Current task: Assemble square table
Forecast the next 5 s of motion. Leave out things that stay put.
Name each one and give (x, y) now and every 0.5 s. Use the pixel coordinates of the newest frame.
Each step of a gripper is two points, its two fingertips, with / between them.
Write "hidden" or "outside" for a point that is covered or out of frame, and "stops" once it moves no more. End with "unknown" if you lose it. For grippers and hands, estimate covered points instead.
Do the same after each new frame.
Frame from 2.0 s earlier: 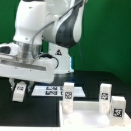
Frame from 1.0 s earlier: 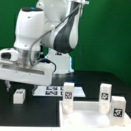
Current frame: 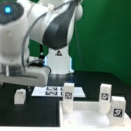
white table leg with tags: (20, 96) (20, 96) (20, 96) (20, 96) (20, 96) (20, 96) (20, 96) (20, 96) (20, 96) (20, 93) (18, 78)
gripper: (5, 87)/(25, 90) (7, 89)/(27, 91) (7, 86)/(27, 88) (10, 85)/(29, 87) (14, 84)/(33, 86) (11, 86)/(31, 85) (10, 89)/(31, 88) (11, 95)/(30, 95) (14, 95)/(29, 96) (17, 93)/(25, 94) (13, 78)/(22, 78)

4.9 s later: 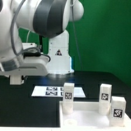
white table leg with tags: (17, 79) (22, 77) (20, 73) (45, 71) (52, 72) (61, 78) (66, 87) (68, 94) (70, 102) (70, 106) (69, 107)
white square tabletop with attached legs: (93, 115) (93, 115) (93, 115) (93, 115) (93, 115) (93, 115) (93, 115) (93, 115) (92, 115) (91, 115) (90, 115)
gripper: (13, 78)/(22, 78) (17, 77)/(26, 77) (15, 73)/(25, 72) (44, 69)/(55, 69) (45, 68)/(56, 68) (60, 77)/(72, 77) (59, 80)/(72, 80) (63, 91)/(75, 91) (66, 100)/(78, 100) (64, 104)/(76, 105) (63, 103)/(76, 104)

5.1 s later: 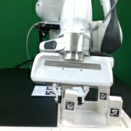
white table leg with tags: (70, 106) (72, 107) (72, 107) (72, 107) (68, 107) (60, 104) (57, 102) stops
white square tabletop with attached legs: (90, 115) (90, 115) (90, 115) (90, 115) (89, 115) (85, 113) (81, 112) stops
gripper: (62, 103)/(77, 105) (56, 103)/(83, 105) (64, 100)/(92, 100) (58, 102)/(84, 102) (62, 101)/(75, 102) (55, 98)/(67, 100) (51, 96)/(61, 98) (43, 92)/(64, 97) (40, 88)/(62, 92) (42, 88)/(64, 92) (51, 88)/(75, 91)

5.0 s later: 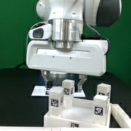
white table leg with tags: (56, 102) (56, 102) (55, 101) (53, 100) (50, 97) (52, 97) (58, 101) (60, 102) stops
white square tabletop with attached legs: (81, 111) (81, 111) (80, 111) (78, 110) (77, 109) (77, 109) (80, 111) (81, 111) stops
gripper: (51, 88)/(75, 91) (47, 90)/(70, 94) (51, 93)/(64, 96) (49, 91)/(57, 94) (47, 89)/(54, 93) (47, 88)/(55, 93) (50, 91)/(60, 95) (58, 92)/(68, 97) (53, 90)/(73, 99) (48, 88)/(71, 95) (48, 88)/(71, 95)

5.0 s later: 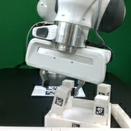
white table leg with tags: (61, 102) (59, 102) (57, 101) (51, 97) (50, 96) (49, 96) (49, 96) (49, 96) (49, 96) (49, 97) (48, 97)
white square tabletop with attached legs: (81, 112) (81, 112) (80, 111) (77, 109) stops
gripper: (48, 88)/(71, 95) (51, 89)/(67, 94) (53, 90)/(63, 93) (48, 86)/(55, 91) (43, 82)/(57, 90) (37, 76)/(57, 82) (43, 77)/(66, 81) (41, 76)/(65, 78) (37, 77)/(60, 77) (43, 83)/(64, 81) (40, 89)/(61, 88)

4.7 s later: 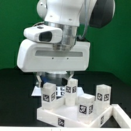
gripper: (41, 87)/(62, 86) (39, 87)/(60, 87) (33, 86)/(55, 86) (34, 88)/(56, 88) (25, 86)/(48, 85) (14, 83)/(38, 80) (39, 82)/(60, 78) (36, 83)/(57, 79) (34, 87)/(53, 81) (40, 94)/(60, 88) (43, 93)/(56, 89)

